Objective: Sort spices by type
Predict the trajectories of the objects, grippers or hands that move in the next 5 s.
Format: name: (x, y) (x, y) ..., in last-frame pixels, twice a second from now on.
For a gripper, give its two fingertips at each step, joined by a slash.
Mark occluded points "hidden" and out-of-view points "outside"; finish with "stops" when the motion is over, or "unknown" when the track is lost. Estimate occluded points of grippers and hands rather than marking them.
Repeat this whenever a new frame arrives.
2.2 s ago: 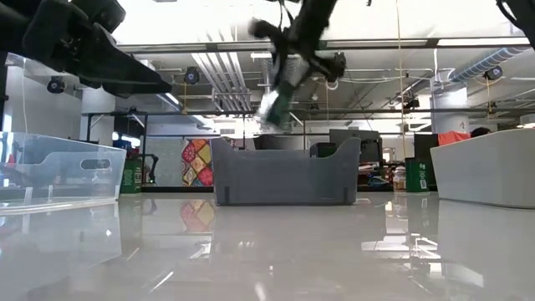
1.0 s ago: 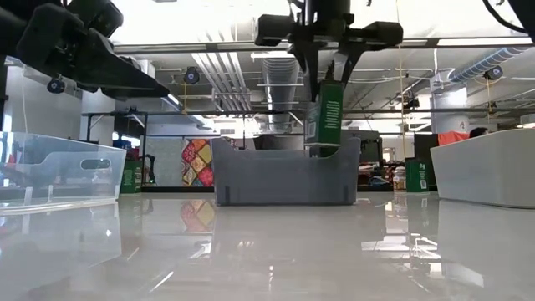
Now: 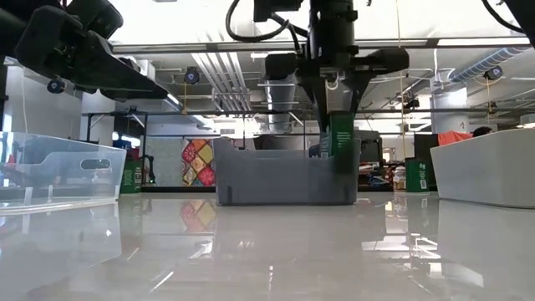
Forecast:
green spice box: (339, 143) (340, 157) (337, 163) (337, 170) stops
green spice box: (417, 176) (417, 176) (417, 176) (417, 176) (417, 176) (417, 176) (417, 176) (419, 176) (420, 176) (407, 160) (395, 144)
robot's left gripper: (167, 95)/(154, 88) (166, 96)/(153, 89) (166, 96)/(153, 89) (165, 96)/(152, 89) (165, 97)/(151, 90) (158, 109)/(142, 103) (160, 106)/(145, 98) stops
robot's right gripper: (326, 132)/(343, 131) (328, 143)/(345, 142) (321, 146)/(339, 145) (320, 150)/(340, 148) (320, 118)/(346, 115) (364, 122)/(389, 115) (398, 144)/(422, 141) (406, 158)/(431, 156) (412, 169)/(431, 168) (415, 167)/(427, 166) (393, 142)/(405, 142)

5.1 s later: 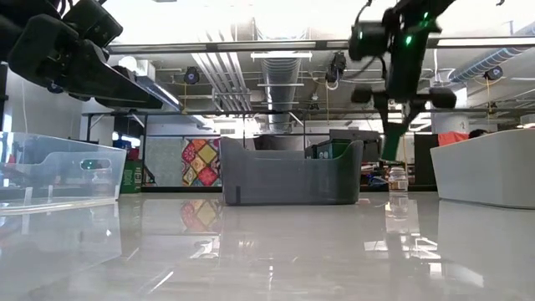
green spice box: (392, 141) (328, 104) (264, 67) (269, 90) (283, 143) (296, 158) (302, 167) (302, 173) stops
robot's right gripper: (386, 134)/(397, 135) (323, 88)/(336, 91) (260, 58)/(274, 63) (261, 80)/(275, 83) (275, 130)/(288, 128) (288, 143)/(302, 140) (293, 151)/(308, 147) (292, 151)/(311, 147) (289, 152)/(314, 145) stops

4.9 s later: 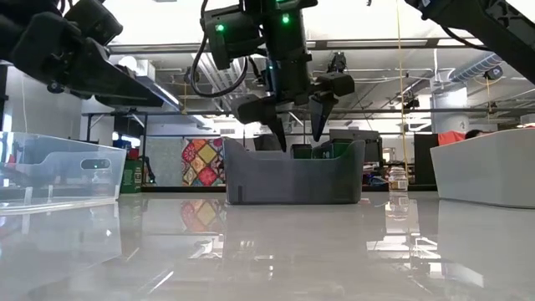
green spice box: hidden hidden hidden hidden hidden hidden hidden hidden hidden (346, 23) (301, 75)
robot's left gripper: (162, 103)/(150, 96) (160, 104)/(148, 98) (161, 102)/(148, 95) (160, 37)/(130, 12) (158, 29)/outside (165, 14)/outside (165, 16)/outside (170, 30)/outside (173, 50)/(137, 15) (173, 122)/(149, 100) (173, 126)/(150, 109)
robot's right gripper: (288, 150)/(316, 141) (296, 142)/(323, 132) (308, 74)/(335, 78) outside outside outside outside outside outside outside (303, 54)/(320, 63)

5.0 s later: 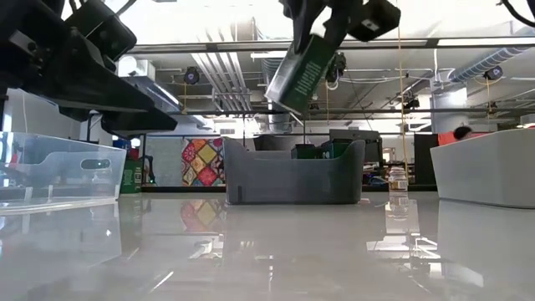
green spice box: (301, 75) (315, 100) (320, 123) (318, 137) (314, 149) (311, 171) (308, 171) (308, 171) (310, 171) (321, 171) (321, 171)
robot's left gripper: (173, 126)/(150, 109) (177, 122)/(155, 104) (178, 117)/(156, 98) (179, 115)/(157, 95) (178, 114)/(156, 94) (178, 106)/(154, 84) (178, 106)/(154, 84) (178, 106)/(154, 82) (194, 94)/(181, 73) (194, 107)/(185, 89) (159, 116)/(162, 107)
robot's right gripper: (303, 54)/(320, 63) (315, 83)/(331, 88) (320, 109)/(337, 112) (319, 116)/(337, 119) (312, 129)/(330, 133) (309, 132)/(332, 135) (273, 108)/(293, 115) (275, 122)/(279, 122) (282, 155)/(283, 152) (289, 154)/(289, 152) (283, 112)/(282, 113)

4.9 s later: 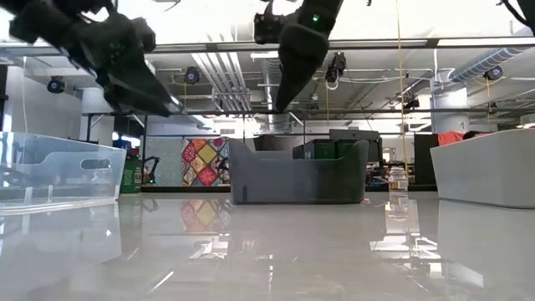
green spice box: (130, 176) (130, 176) (130, 176) (130, 176) (130, 176) (136, 176) (169, 161) (217, 105) (244, 107) (258, 130) (272, 154)
robot's left gripper: (170, 115)/(171, 103) (128, 120)/(143, 118) (120, 140)/(143, 141) (112, 156)/(136, 158) (124, 168)/(147, 169) (133, 168)/(147, 169) (164, 151)/(175, 150) (211, 85)/(221, 78) (241, 103)/(255, 97) (252, 138)/(266, 134) (263, 158)/(277, 155)
robot's right gripper: (278, 109)/(278, 111) (296, 79)/(294, 85) (331, 49)/(322, 59) (354, 66)/(339, 76) (358, 62)/(343, 73) (359, 67)/(344, 76) (370, 55)/(353, 63) (379, 23)/(363, 34) (428, 5)/(402, 20) outside/(445, 0) outside/(450, 3)

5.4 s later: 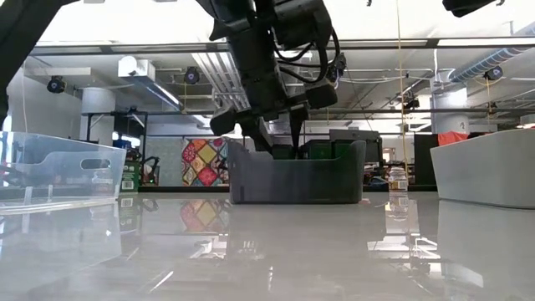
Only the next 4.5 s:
robot's left gripper: (278, 154)/(295, 150) (278, 154)/(296, 149) (279, 131)/(296, 126) (275, 158)/(293, 154) (275, 154)/(292, 151) (234, 114)/(248, 115) (156, 123)/(165, 130) (127, 141)/(142, 145) (129, 152)/(145, 156) (120, 160)/(135, 165)
robot's right gripper: outside/(450, 2) outside/(451, 7) outside/(451, 13) outside/(453, 20) outside/(450, 14) outside/(425, 16) (421, 10)/(397, 39) (396, 30)/(383, 48) (376, 42)/(376, 53) (376, 44)/(377, 55)

